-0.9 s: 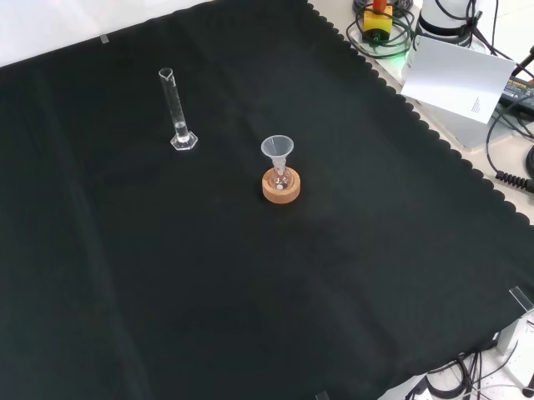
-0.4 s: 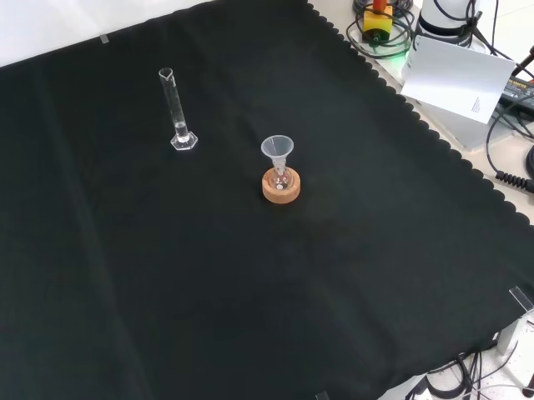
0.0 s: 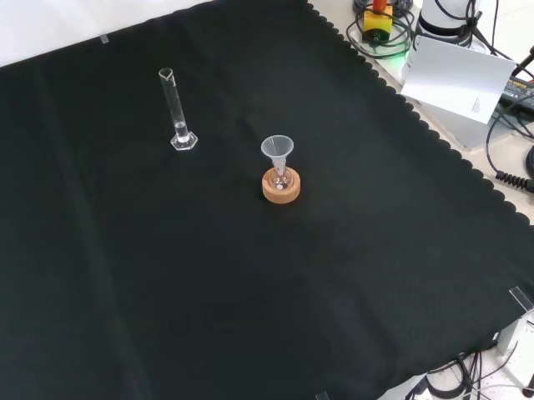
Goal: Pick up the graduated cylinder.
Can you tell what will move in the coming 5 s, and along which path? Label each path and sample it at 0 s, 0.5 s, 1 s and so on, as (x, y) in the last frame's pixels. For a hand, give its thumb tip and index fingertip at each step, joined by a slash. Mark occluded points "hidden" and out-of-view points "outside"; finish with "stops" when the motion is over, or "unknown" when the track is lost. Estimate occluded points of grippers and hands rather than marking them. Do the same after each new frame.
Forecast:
white and black robot hand: outside outside outside (210, 28)/(160, 15) outside outside (178, 58)/(130, 53) (180, 61)/(132, 56) (183, 66)/(136, 61) (188, 79)/(141, 76) (193, 92)/(146, 91)

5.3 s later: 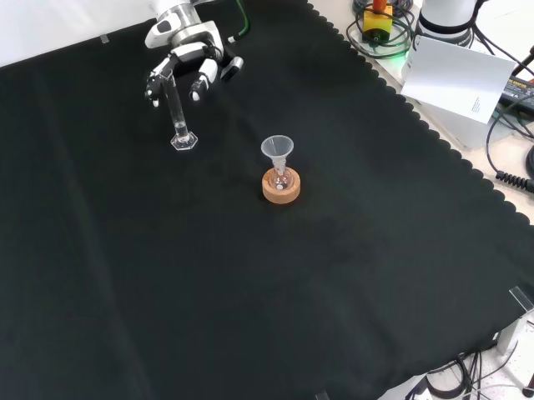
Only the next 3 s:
glass graduated cylinder: (176, 111) (176, 111) (176, 111) (176, 111) (177, 111) (182, 107) (183, 91)
white and black robot hand: (195, 98)/(149, 97) (193, 105)/(150, 105) (191, 111)/(151, 112) (191, 113)/(154, 115) (187, 112)/(160, 116) (187, 112)/(171, 116) (189, 101)/(174, 104)

